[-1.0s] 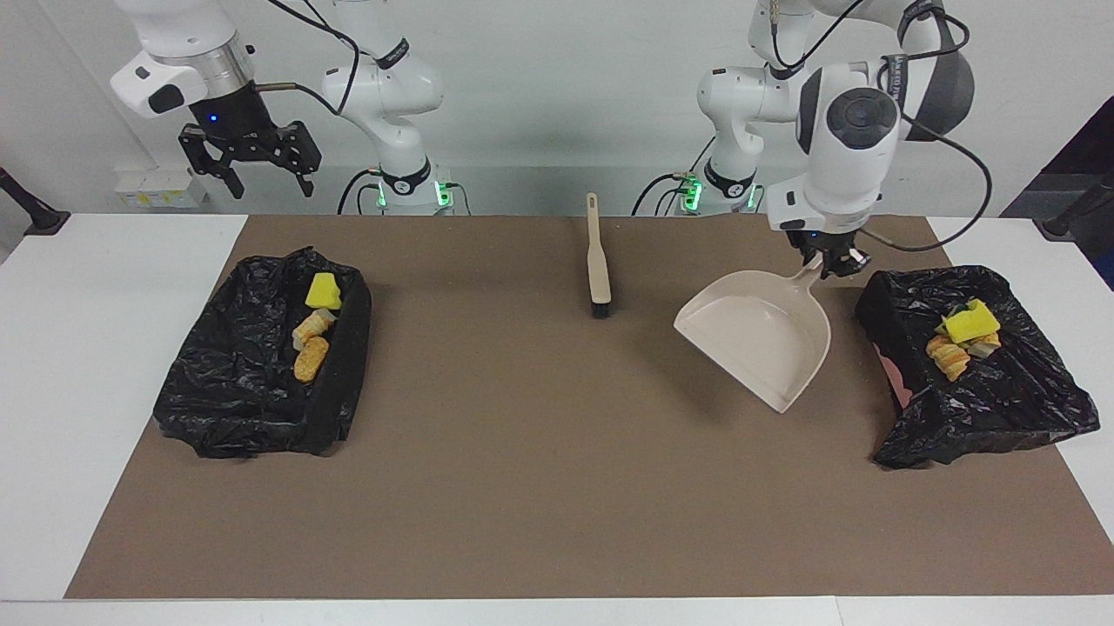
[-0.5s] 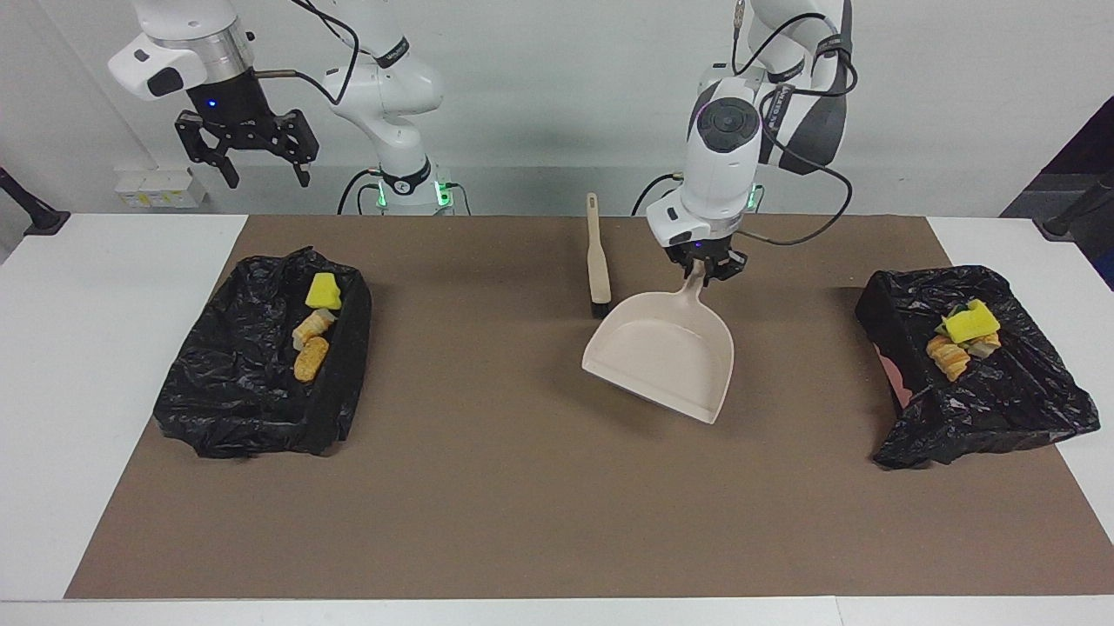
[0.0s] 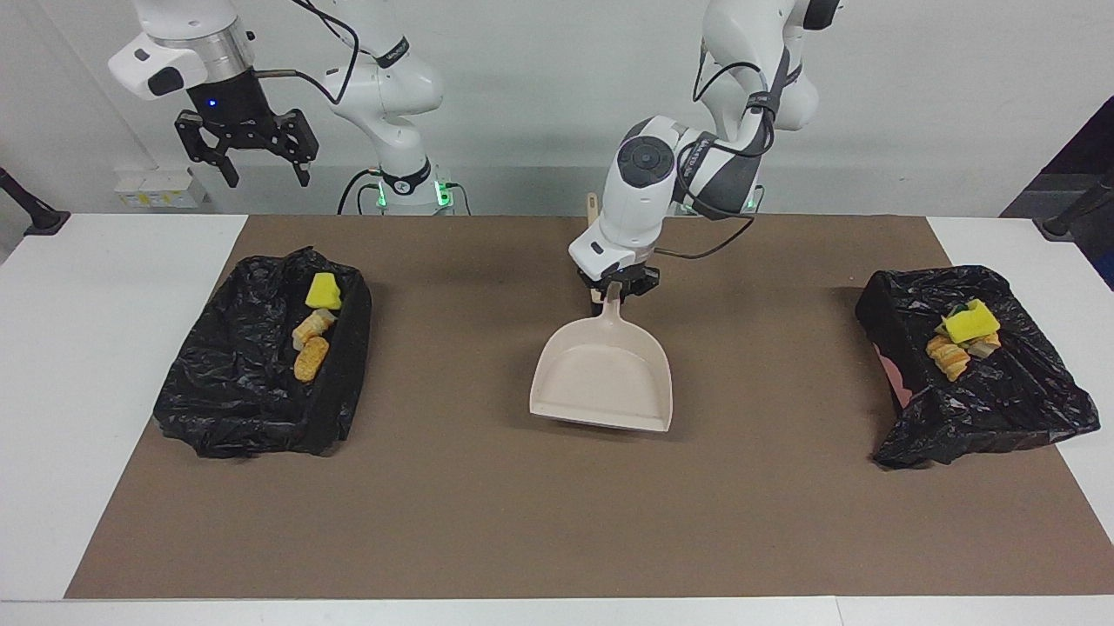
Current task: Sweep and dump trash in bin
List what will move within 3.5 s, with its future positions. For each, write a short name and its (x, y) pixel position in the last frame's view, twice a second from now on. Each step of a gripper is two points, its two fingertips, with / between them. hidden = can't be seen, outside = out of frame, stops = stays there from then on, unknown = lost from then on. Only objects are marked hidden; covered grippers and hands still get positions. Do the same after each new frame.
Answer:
beige dustpan: (602, 370) (593, 382) (587, 391) stops
robot's left gripper: (605, 297)/(621, 300) (581, 320)/(597, 322) (574, 328)/(611, 330) (626, 338)/(675, 335) (716, 346)/(768, 349) (816, 333)/(872, 342) (865, 309)/(922, 312) (870, 258)/(927, 255)

